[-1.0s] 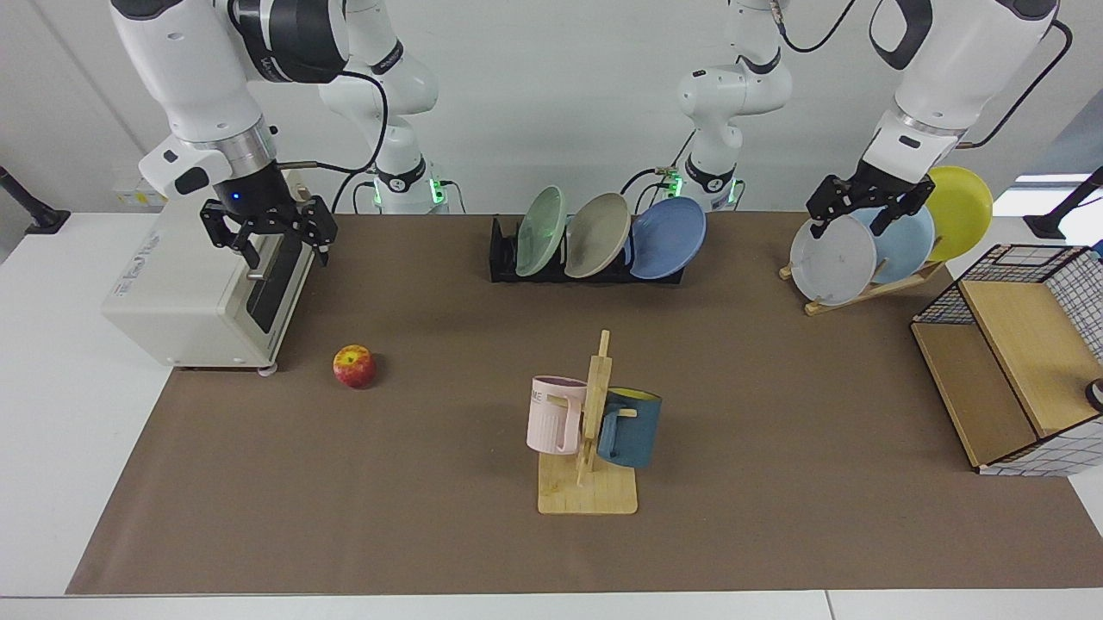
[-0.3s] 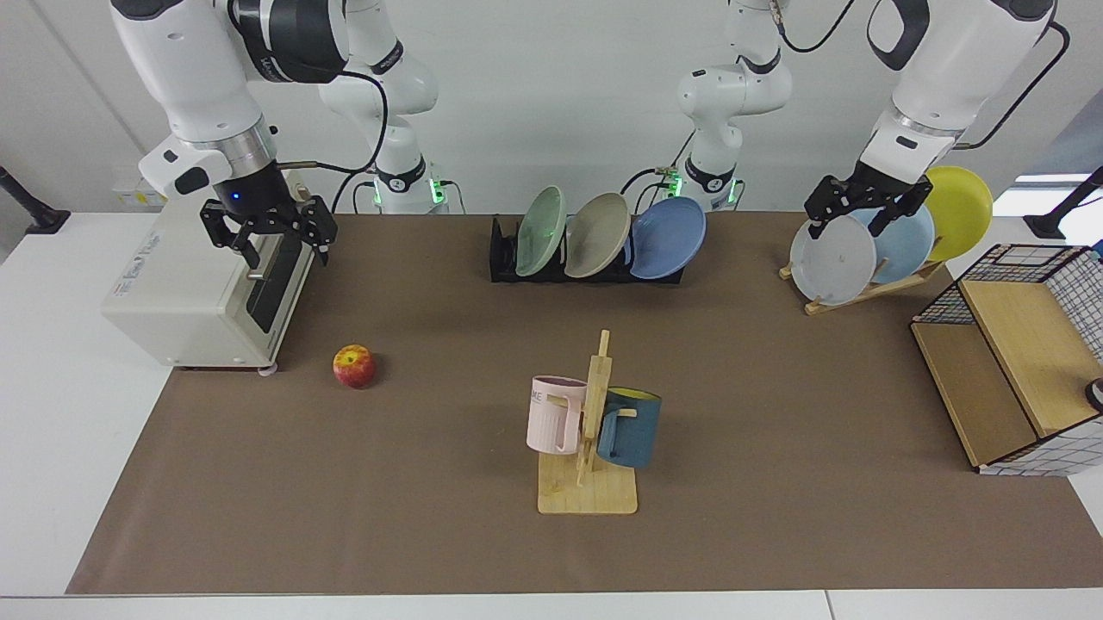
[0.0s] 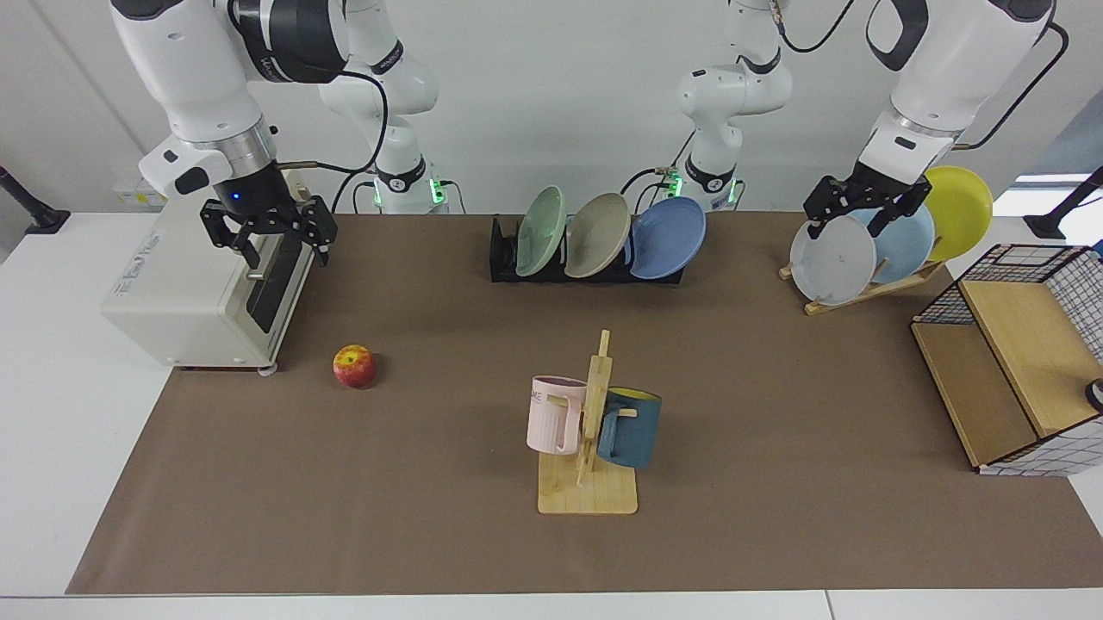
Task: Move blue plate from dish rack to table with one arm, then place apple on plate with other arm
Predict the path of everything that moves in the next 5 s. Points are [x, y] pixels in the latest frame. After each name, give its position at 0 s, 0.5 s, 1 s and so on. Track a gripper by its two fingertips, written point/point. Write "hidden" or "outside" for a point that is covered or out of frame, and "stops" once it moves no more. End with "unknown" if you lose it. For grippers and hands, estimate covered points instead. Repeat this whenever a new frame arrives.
blue plate: [667, 238] [667, 238] [667, 238] [667, 238] [667, 238] [667, 238] [665, 238] [679, 236] [687, 255] [634, 310] [583, 333]
red apple: [353, 365] [353, 365] [353, 365] [353, 365] [353, 365] [353, 365] [353, 365] [353, 365] [352, 366] [343, 358] [329, 327]
left gripper: [252, 265]/[326, 262] [252, 265]/[326, 262] [252, 265]/[326, 262] [260, 266]/[333, 263] [278, 282]/[348, 278] [295, 313]/[360, 308] [314, 356]/[372, 351] [328, 377]/[378, 374] [331, 379]/[376, 377] [321, 370]/[368, 368] [307, 339]/[357, 338]
right gripper: [813, 238]/[874, 236] [785, 241]/[847, 236] [719, 229]/[776, 215] [697, 228]/[748, 213] [686, 228]/[733, 213] [686, 231]/[724, 218] [693, 223]/[707, 219] [708, 205]/[715, 203] [719, 220]/[726, 218] [673, 284]/[680, 283] [619, 311]/[626, 312]

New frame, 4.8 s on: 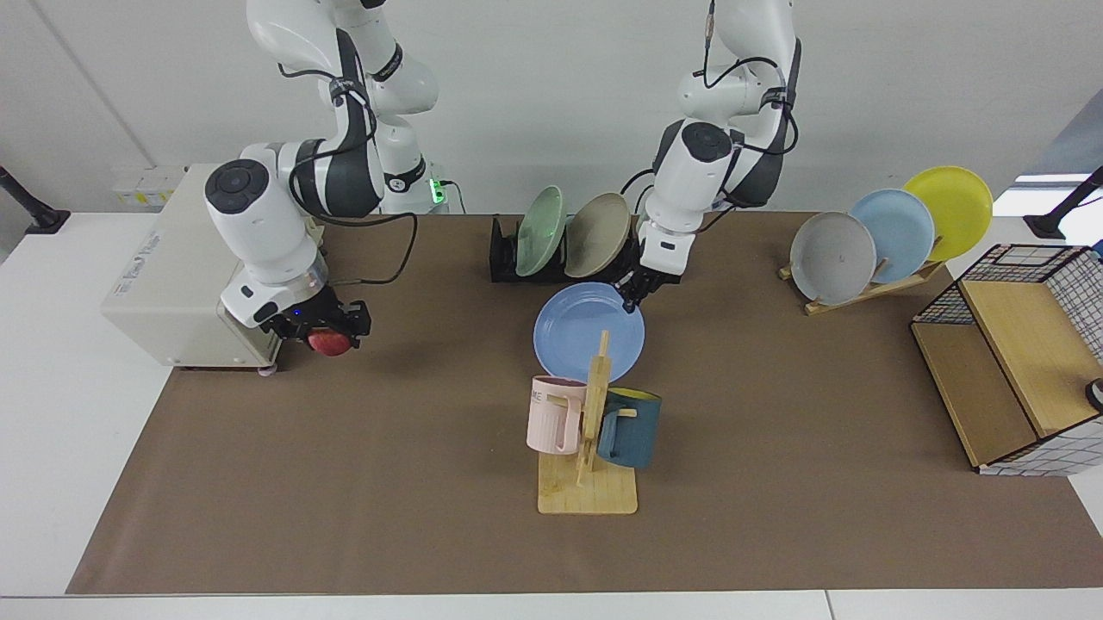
red apple: [329, 336] [329, 309] [375, 305] [432, 302] [518, 303] [563, 311] [572, 320] stops
left gripper: [307, 348]/[357, 346] [307, 321]/[358, 320] [353, 317]/[403, 315] [413, 314]/[458, 314] [499, 312]/[540, 316] [544, 320]/[583, 325] [551, 328]/[591, 334] [551, 325]/[599, 333] [540, 316]/[593, 324] [395, 296]/[457, 296] [281, 277]/[353, 274]
right gripper: [624, 310]/[631, 310] [609, 313]/[614, 315] [618, 326]/[649, 315] [668, 312]/[714, 294] [769, 258]/[825, 248] [802, 238]/[862, 233] [802, 243]/[863, 240] stops

